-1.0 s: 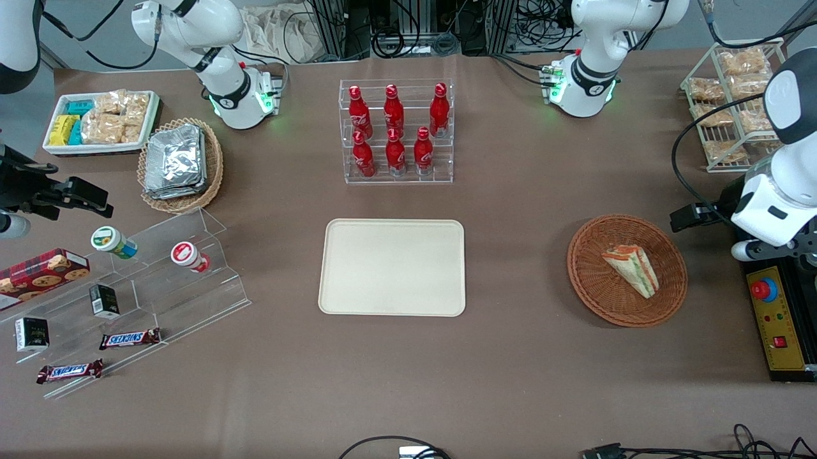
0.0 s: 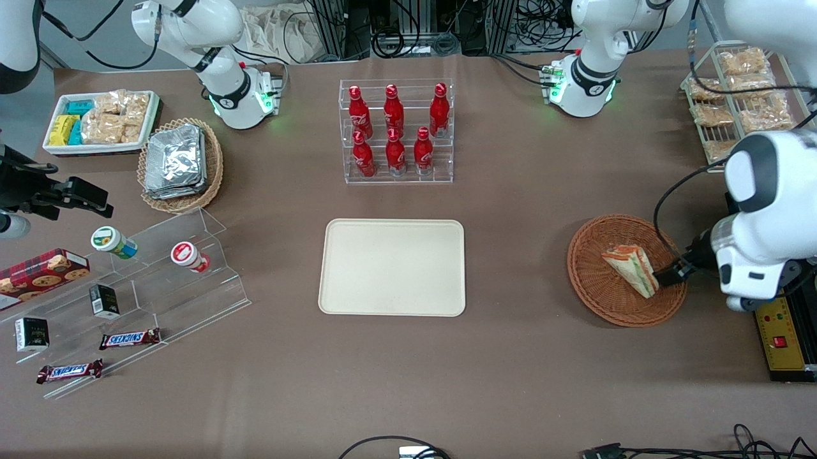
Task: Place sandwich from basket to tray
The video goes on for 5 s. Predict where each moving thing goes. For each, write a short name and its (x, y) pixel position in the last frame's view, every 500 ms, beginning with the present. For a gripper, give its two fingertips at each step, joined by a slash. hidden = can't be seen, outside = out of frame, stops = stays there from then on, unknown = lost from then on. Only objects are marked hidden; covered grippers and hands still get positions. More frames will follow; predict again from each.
wrapped triangular sandwich: (632, 269) (632, 269) (632, 269) (632, 269) (631, 269) (617, 265) (526, 262) (467, 278) (448, 278) stops
gripper: (658, 278)/(688, 253) (633, 284)/(654, 256) (625, 275)/(646, 248) (619, 272)/(640, 246) (623, 264)/(631, 254) (618, 257)/(625, 251) (515, 249)/(523, 247) (459, 268)/(467, 267) (446, 266)/(452, 265) (436, 266)/(457, 263) (462, 267)/(498, 259)

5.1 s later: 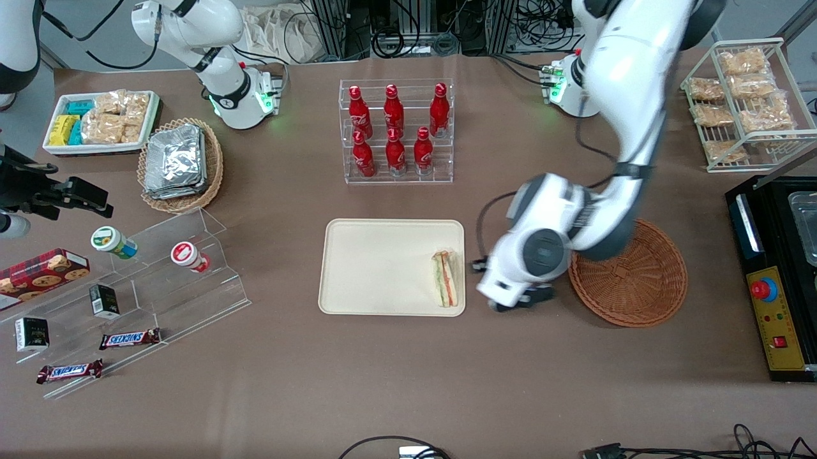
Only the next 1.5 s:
gripper: (480, 268)/(516, 258) (545, 264)/(580, 256) (643, 258)/(683, 252) (664, 233)/(708, 221)

